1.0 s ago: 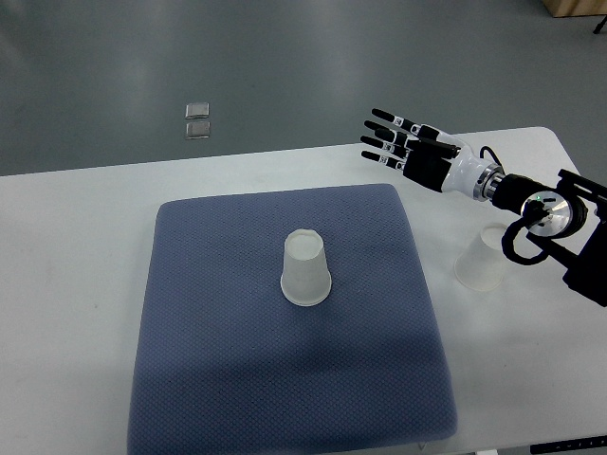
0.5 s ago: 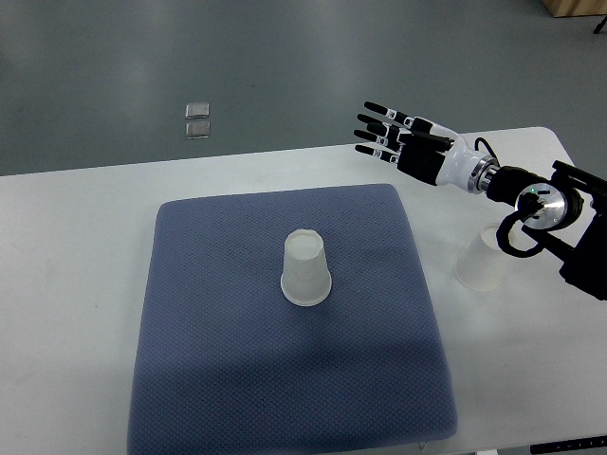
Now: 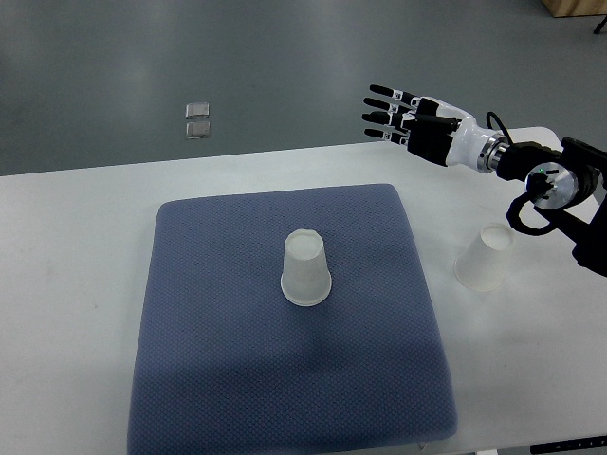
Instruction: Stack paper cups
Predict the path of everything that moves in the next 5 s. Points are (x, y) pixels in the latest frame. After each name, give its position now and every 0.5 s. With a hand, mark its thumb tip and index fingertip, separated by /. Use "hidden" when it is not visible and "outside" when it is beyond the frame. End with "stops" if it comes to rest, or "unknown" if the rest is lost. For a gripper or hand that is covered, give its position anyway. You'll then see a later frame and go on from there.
white paper cup: (485, 258) (485, 258) (485, 258) (485, 258) (485, 258) (484, 257) (481, 251) (464, 221) (405, 188) (316, 202) (314, 215)
black and white robot hand: (403, 122)/(370, 87) (447, 119)/(409, 84) (487, 172)/(455, 117) (511, 232)/(471, 175) (509, 257)/(466, 202) (501, 269)/(460, 219) (496, 261)/(464, 230) (480, 228)/(448, 202) (424, 194)/(387, 170) (338, 206)/(292, 187) (334, 219)/(289, 201)

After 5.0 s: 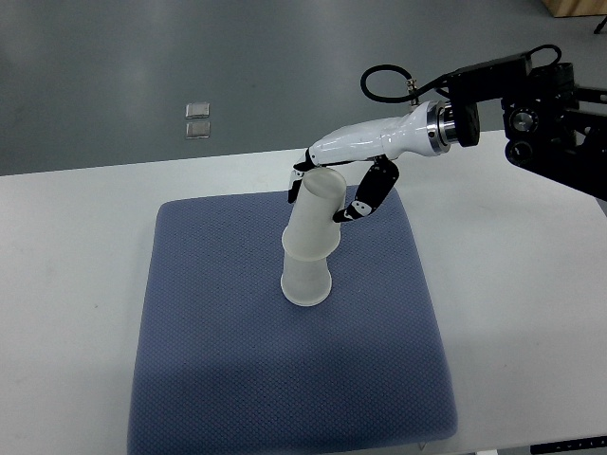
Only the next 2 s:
white paper cup: (314, 215) (310, 223) (307, 251) (305, 263) (305, 263)
black and white robot hand: (334, 219)/(289, 201) (329, 227)/(286, 209) (337, 229)/(283, 184) (355, 203)/(307, 157) (374, 167)/(341, 133)

